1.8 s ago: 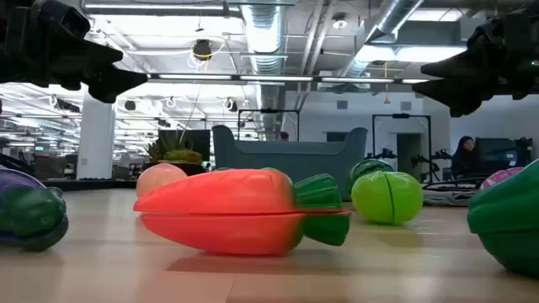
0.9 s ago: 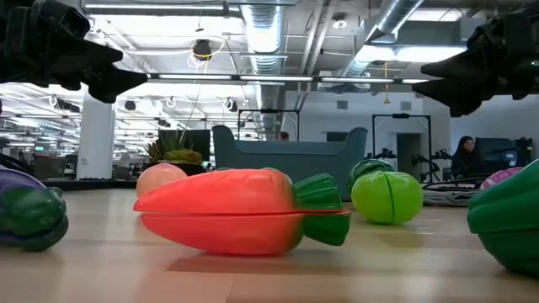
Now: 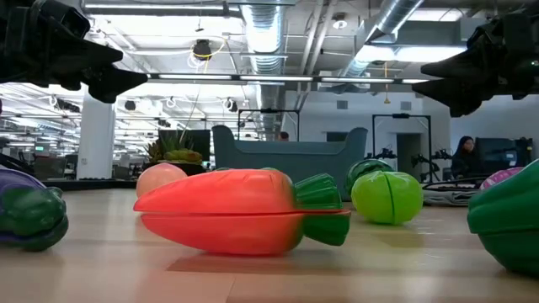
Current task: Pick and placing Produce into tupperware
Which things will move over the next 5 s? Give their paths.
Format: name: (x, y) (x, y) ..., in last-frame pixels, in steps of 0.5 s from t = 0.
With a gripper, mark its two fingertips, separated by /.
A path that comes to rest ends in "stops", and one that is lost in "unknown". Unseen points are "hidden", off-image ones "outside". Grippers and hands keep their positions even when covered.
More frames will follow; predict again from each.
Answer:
robot's left gripper: (146, 81)/(123, 60) (146, 81)/(123, 60) (146, 81)/(123, 59) (146, 82)/(125, 50) (148, 96)/(146, 58) (147, 99)/(149, 61) (146, 101)/(149, 59) (138, 84)/(132, 30) (130, 56)/outside (152, 5)/outside outside
robot's right gripper: (422, 71)/(413, 89) (422, 71)/(413, 89) (422, 71)/(413, 89) (422, 71)/(413, 89) (422, 71)/(413, 89) (422, 64)/(413, 88) (417, 57)/(413, 89) (415, 64)/(413, 95) (421, 51)/(415, 85) (428, 33)/(417, 67) (428, 31)/(417, 65)

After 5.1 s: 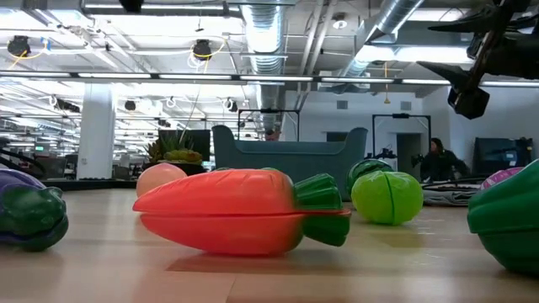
robot's left gripper: outside outside outside outside outside (150, 29)/(147, 23) (140, 74)/(128, 65) (152, 102)/(136, 98) (178, 118)/(160, 118) (180, 152)/(158, 154) (181, 166)/(159, 166)
robot's right gripper: (428, 30)/(417, 64) (427, 31)/(417, 65) (425, 36)/(416, 69) (424, 38)/(415, 70) (424, 37)/(415, 70) (417, 19)/(409, 44) outside/(382, 18) outside/(379, 19) outside/(381, 27) stops

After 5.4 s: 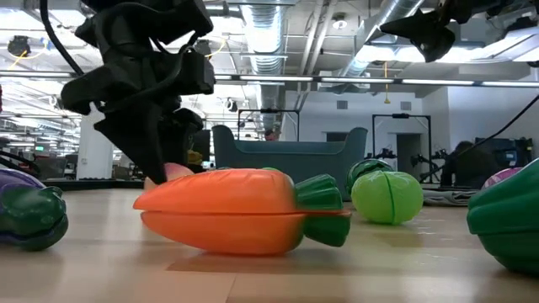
pale pink toy peach: (170, 188) (173, 188) (164, 188) (164, 188) (164, 188) (165, 188) (170, 184) (184, 174) (221, 117) (244, 89) (253, 88)
robot's left gripper: (181, 187)/(160, 187) (183, 188)/(162, 189) (181, 191)/(157, 194) (168, 200)/(144, 204) (181, 195)/(159, 197) (179, 195)/(161, 196) (182, 193)/(165, 195) (199, 181)/(185, 180) (237, 118)/(234, 110) (254, 92)/(258, 85) (256, 93)/(263, 87)

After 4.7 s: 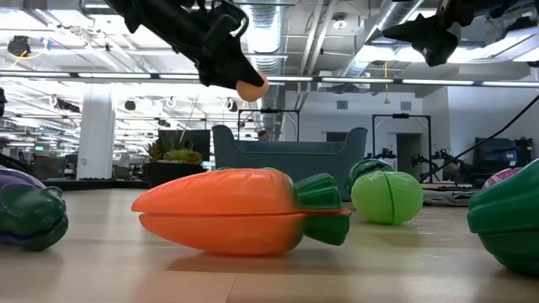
pale pink toy peach: (252, 86) (260, 93) (286, 117) (293, 143) hidden hidden hidden hidden hidden hidden hidden
robot's left gripper: (256, 91)/(263, 85) (259, 93)/(267, 86) (290, 131)/(297, 128) (294, 152)/(301, 150) (286, 171)/(293, 170) (287, 170)/(296, 169) (293, 157)/(301, 153) (274, 81)/(278, 66) (230, 34)/(222, 12) (187, 68)/(183, 44) (167, 70)/(164, 47)
robot's right gripper: (393, 0)/(385, 36) (388, 6)/(382, 40) (388, 2)/(381, 37) (389, 0)/(382, 36) outside/(382, 35) outside/(382, 36) (389, 0)/(382, 36) (394, 17)/(388, 51) (403, 23)/(396, 58) (416, 38)/(409, 73) (526, 49)/(507, 95)

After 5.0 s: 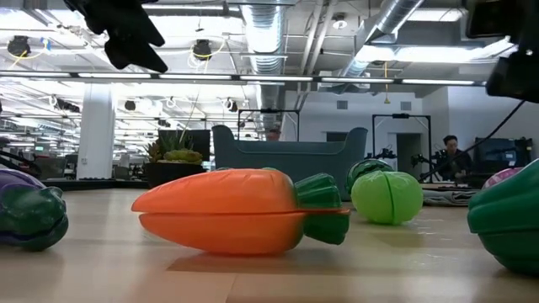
robot's left gripper: (167, 70)/(164, 47) (168, 71)/(167, 49) (170, 71)/(169, 49) (170, 71)/(169, 49) (170, 71)/(170, 49) (169, 72)/(170, 49) (167, 75)/(168, 54) (159, 79)/(161, 58) stops
robot's right gripper: (526, 49)/(507, 95) outside outside/(521, 159) (511, 116)/(494, 140) (456, 76)/(453, 112) (461, 105)/(457, 142) (504, 109)/(474, 148) outside/(487, 174) outside/(478, 183) outside/(477, 197) outside/(471, 196)

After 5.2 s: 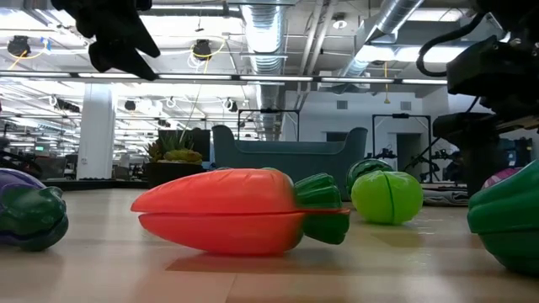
purple striped toy onion: (511, 197) (511, 197) (511, 197) (511, 197) (508, 197) (502, 197) (484, 174) (446, 118) (408, 62) (443, 131) (472, 183)
green striped toy watermelon: (371, 183) (371, 183) (371, 183) (371, 183) (371, 183) (371, 183) (371, 183) (371, 183) (371, 183) (352, 182) (339, 182)
robot's right gripper: outside/(474, 197) outside/(473, 196) outside/(473, 196) outside/(471, 215) outside/(478, 212) outside/(482, 212) (534, 217)/(483, 211) (464, 146)/(443, 154) (391, 56)/(390, 80) (374, 39)/(376, 62) (384, 47)/(385, 70)

